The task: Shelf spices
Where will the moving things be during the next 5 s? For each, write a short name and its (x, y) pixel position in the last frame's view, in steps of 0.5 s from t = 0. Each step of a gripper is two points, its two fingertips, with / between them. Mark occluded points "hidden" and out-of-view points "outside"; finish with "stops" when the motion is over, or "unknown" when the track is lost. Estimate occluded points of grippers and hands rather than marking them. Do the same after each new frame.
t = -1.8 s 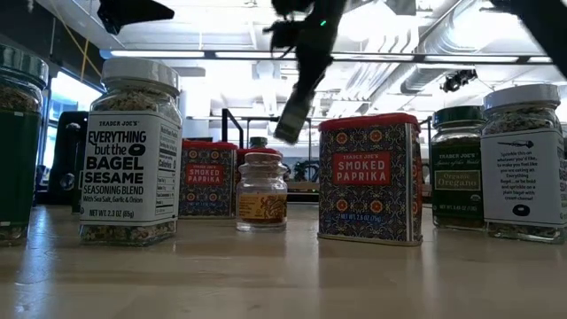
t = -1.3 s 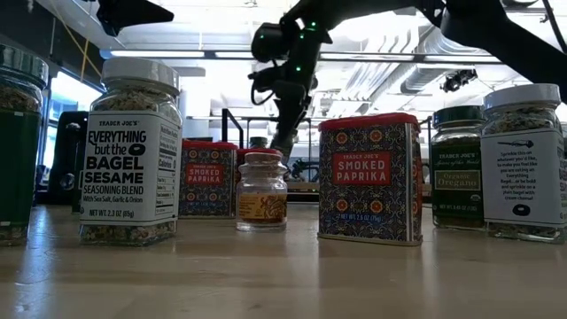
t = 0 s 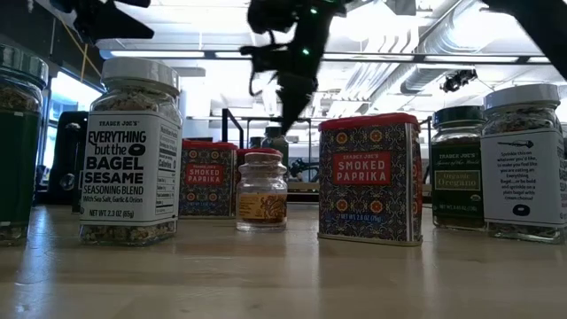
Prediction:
green-lidded spice jar: (275, 157) (275, 157) (275, 157) (274, 157) (269, 157) (266, 157) (263, 157) stops
robot's right gripper: (286, 132)/(287, 129) (299, 120)/(307, 125) (277, 112)/(287, 113) (261, 125)/(282, 129) (256, 130)/(269, 133) (255, 128)/(264, 130) (254, 132)/(261, 135) (250, 117)/(260, 117) (253, 105)/(258, 112) (254, 154)/(256, 156) (261, 157)/(263, 159)

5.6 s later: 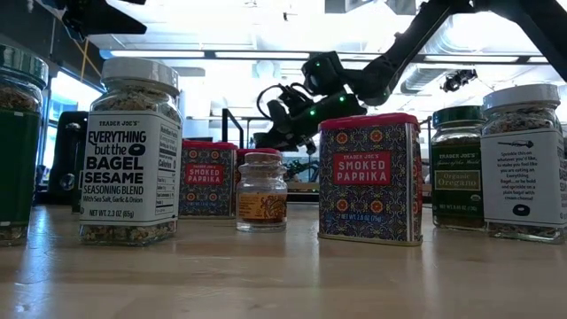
robot's right gripper: (255, 146)/(257, 148) (277, 142)/(280, 143) (274, 161)/(278, 162) (271, 157)/(275, 159) (266, 156)/(269, 157) (256, 155)/(259, 156) (242, 149)/(245, 151) (245, 162)/(248, 163) (251, 163)/(254, 164) (249, 158)/(252, 158) (249, 157)/(253, 158)

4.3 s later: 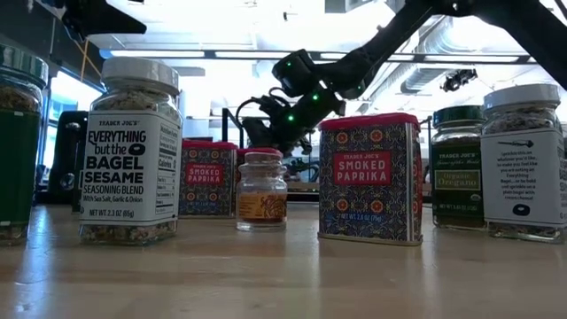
green-lidded spice jar: (11, 145) (11, 145) (11, 145) (11, 145) (11, 145) (11, 145) (11, 145) (11, 145) (11, 145) (101, 55) (245, 72)
robot's left gripper: (147, 27)/outside (147, 27)/outside (147, 27)/outside (146, 28)/outside (43, 17)/outside (31, 69)/outside (68, 87)/outside (71, 98)/outside (64, 100)/outside (153, 33)/(128, 4) (262, 61)/(266, 50)
robot's right gripper: (250, 161)/(253, 161) (249, 158)/(253, 158) (247, 142)/(250, 142) (246, 62)/(247, 63) (262, 28)/(263, 34) (267, 23)/(269, 37) (267, 18)/(268, 35) (269, 14)/(269, 31) (269, 12)/(270, 30) outside (355, 4)/(355, 15)

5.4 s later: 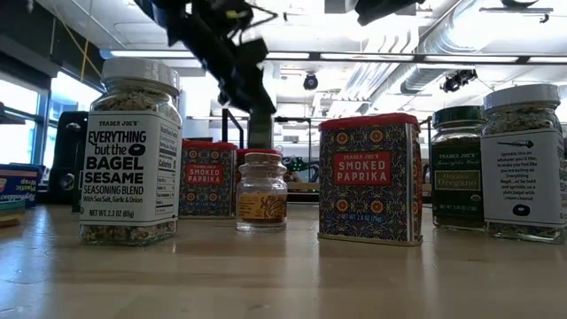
green-lidded spice jar: (260, 136) (264, 156) (263, 156) (263, 156) (263, 156) (264, 156) (259, 157) stops
robot's left gripper: (266, 119)/(273, 114) (264, 128)/(273, 126) (267, 115)/(275, 113) (264, 121)/(267, 120) (262, 126)/(263, 126) (263, 126)/(264, 126) (257, 128)/(257, 128) (256, 122)/(256, 123) (246, 58)/(247, 57) (188, 60)/(188, 60) (181, 68)/(181, 68)
robot's right gripper: (358, 15)/(359, 25) (357, 13)/(357, 23) (356, 12)/(357, 23) (355, 11)/(356, 22) (355, 11)/(356, 22) (355, 11)/(356, 22) (354, 10)/(355, 21) (354, 10)/(355, 21) (368, 6)/(366, 17) (456, 71)/(447, 84) (442, 81)/(435, 102)

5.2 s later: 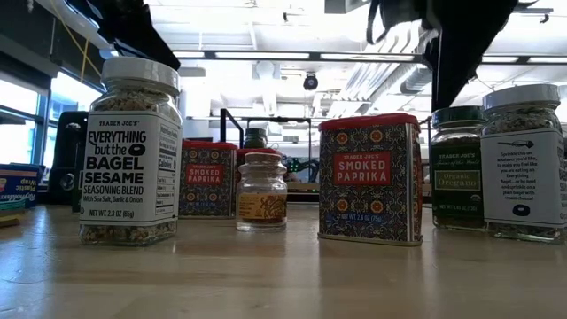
green-lidded oregano jar: (461, 168) (459, 169) (458, 169) (386, 160) (314, 150) (256, 144) (252, 152) stops
robot's left gripper: (180, 67)/(180, 67) (180, 68)/(180, 68) (180, 68)/(180, 67) (179, 60)/(179, 60) stops
robot's right gripper: (444, 103)/(437, 118) (453, 121)/(449, 131) (449, 136)/(446, 141) (358, 66)/(358, 73) (277, 104)/(277, 107) (259, 121)/(259, 123) (254, 128)/(254, 128) stops

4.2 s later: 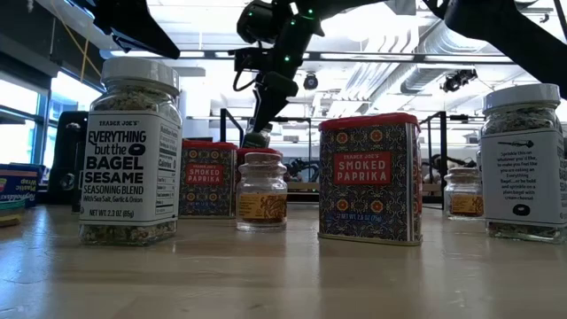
robot's left gripper: (180, 56)/(180, 56) (180, 56)/(180, 56) (180, 56)/(180, 56) (180, 56)/(180, 56) (180, 56)/(180, 56) (175, 48)/(175, 48) stops
robot's right gripper: (257, 130)/(255, 128) (257, 130)/(255, 127) (256, 129)/(254, 126) (258, 129)/(255, 124) (267, 122)/(265, 115) (264, 122)/(261, 125) (242, 154)/(242, 154) (253, 158)/(253, 158) (266, 161)/(266, 161) (248, 147)/(248, 147) (257, 152)/(257, 152)

